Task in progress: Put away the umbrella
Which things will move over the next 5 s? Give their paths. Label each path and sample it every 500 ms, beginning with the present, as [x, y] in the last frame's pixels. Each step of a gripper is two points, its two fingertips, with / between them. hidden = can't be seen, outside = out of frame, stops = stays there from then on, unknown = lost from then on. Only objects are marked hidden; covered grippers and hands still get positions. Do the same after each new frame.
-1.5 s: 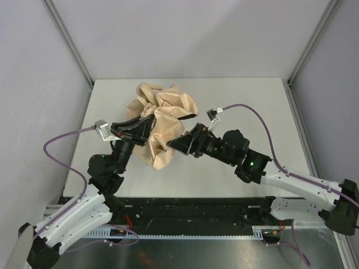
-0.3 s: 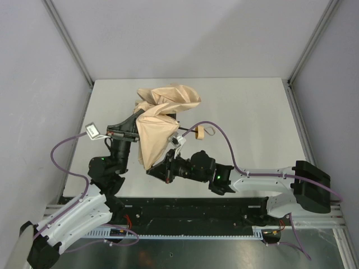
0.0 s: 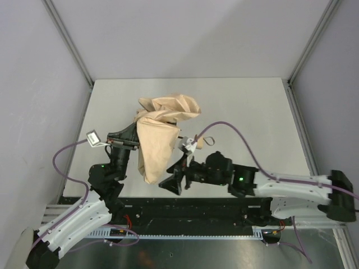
beige folding umbrella: [164, 132] [165, 144] [167, 155] [166, 158] [163, 157] [159, 156] [157, 156] [169, 157] [193, 147] [206, 143] [206, 144]
robot's left gripper: [141, 118]/[141, 118] [152, 127]/[152, 128] [162, 137]/[163, 138] [166, 137]/[167, 138] [170, 136]/[171, 138] [170, 137]/[171, 138] [169, 134]/[169, 137] [163, 125]/[164, 135] [164, 127]/[172, 140] [184, 144]/[187, 146] [186, 143]/[186, 143]
robot's right gripper: [159, 183]/[166, 171] [176, 182]/[184, 164] [166, 165]/[180, 145] [166, 160]/[182, 144] [164, 161]/[176, 145] [156, 161]/[165, 145] [153, 157]/[155, 150] [169, 156]/[172, 152] [197, 136]/[202, 133] [203, 140]/[207, 138] [200, 143]/[200, 140]

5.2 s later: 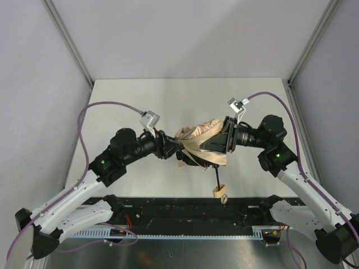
beige folding umbrella: [204, 145] [210, 134] [206, 136] [199, 142] [191, 148] [185, 149] [177, 162] [185, 154] [199, 140] [200, 136] [194, 140]
robot's left gripper: [174, 138]/[182, 143] [155, 142]/[167, 147] [184, 141]/[188, 139] [188, 138]/[192, 136] [186, 142]/[189, 144] [182, 137]/[184, 138] [181, 132]/[185, 132] [174, 131]/[180, 130] [160, 131]/[166, 133] [150, 141]/[158, 143] [150, 156]/[157, 155]
robot's right gripper: [200, 145]/[201, 142] [208, 132]/[212, 129] [196, 136]/[201, 131] [190, 143]/[194, 139] [183, 151]/[186, 147] [176, 149]/[178, 145] [173, 154]/[176, 150] [173, 168]/[175, 163] [195, 137]/[200, 133] [205, 116]/[209, 111] [183, 161]/[184, 155]

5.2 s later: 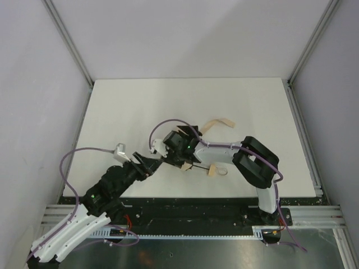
robot's left gripper: [153, 164]/[162, 159] [157, 182]/[163, 168] [150, 168]/[154, 151] [155, 161]/[159, 146] [161, 165]/[166, 151] [164, 155]/[167, 151] [168, 156]/[170, 152] [168, 156]/[170, 152] [168, 157]/[170, 153] [164, 158]/[170, 149] [159, 159]/[169, 145]
robot's right gripper: [175, 167]/[176, 161] [168, 167]/[169, 163] [167, 167]/[169, 163] [167, 167]/[168, 163] [167, 167]/[168, 162] [168, 165]/[170, 161] [170, 169]/[177, 157] [177, 174]/[187, 159] [178, 166]/[184, 158] [177, 164]/[179, 161] [176, 162]/[178, 161]

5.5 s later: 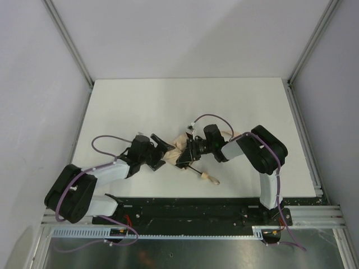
beige folding umbrella: [189, 150] [189, 150] [189, 152] [191, 151] [191, 150] [190, 151] [191, 151] [193, 152] [195, 152] [197, 150] [199, 150]
robot's left gripper: [165, 161]/[174, 147] [170, 156]/[173, 152] [171, 156]/[173, 151] [171, 157]/[174, 152] [171, 159]/[174, 154] [163, 164]/[168, 153] [161, 166]/[168, 151] [173, 162]/[181, 147] [160, 156]/[165, 149] [165, 153]/[173, 148] [176, 152]/[179, 151]
robot's right gripper: [178, 163]/[179, 163] [179, 164]/[180, 163] [174, 165]/[183, 160] [176, 165]/[187, 152] [174, 162]/[179, 156] [171, 163]/[173, 160] [176, 161]/[177, 160] [179, 161]/[180, 161] [183, 159]/[185, 159] [190, 148]/[191, 149] [191, 149]/[192, 149]

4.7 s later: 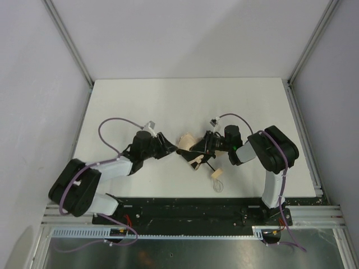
beige folding umbrella: [199, 150] [199, 151] [199, 151] [198, 151] [197, 152] [197, 151] [207, 141] [235, 114] [219, 113] [200, 139] [193, 141]
robot's left gripper: [172, 150]/[177, 148] [175, 152]/[177, 151] [179, 152]/[179, 151] [181, 164]/[181, 164] [177, 172]/[185, 171] [176, 152]/[181, 151] [185, 157]/[188, 156] [172, 147]/[180, 146] [158, 151]/[167, 151] [148, 153]/[158, 150] [145, 160]/[156, 150]
robot's right gripper: [190, 148]/[192, 149] [191, 149]/[193, 150] [192, 150]/[193, 150] [191, 149]/[193, 149] [190, 149]/[192, 148] [189, 150]/[191, 149] [191, 141]/[193, 141] [231, 107]/[234, 107] [229, 79]/[234, 77] [186, 158]/[187, 154] [178, 166]/[180, 162]

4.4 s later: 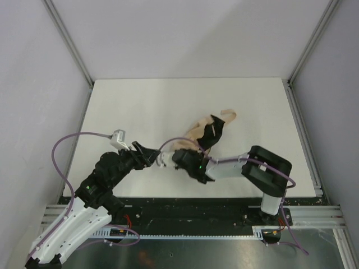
beige folding umbrella: [201, 138] [194, 141] [188, 142] [186, 142] [188, 141] [190, 141] [191, 140] [192, 141] [192, 141] [189, 141] [188, 140]
robot's left gripper: [149, 152]/[159, 150] [145, 158]/[155, 149] [156, 168]/[163, 154] [164, 165]/[170, 151] [170, 153]/[173, 144] [172, 150]/[174, 145] [172, 152]/[174, 148] [172, 155]/[174, 151] [170, 155]/[173, 149] [160, 153]/[167, 138] [164, 156]/[172, 142]
robot's right gripper: [188, 153]/[189, 149] [179, 167]/[180, 163] [173, 161]/[175, 157] [174, 157]/[176, 155] [175, 156]/[176, 154] [176, 153]/[178, 151] [177, 161]/[187, 146] [174, 161]/[180, 149] [176, 155]/[177, 154] stops

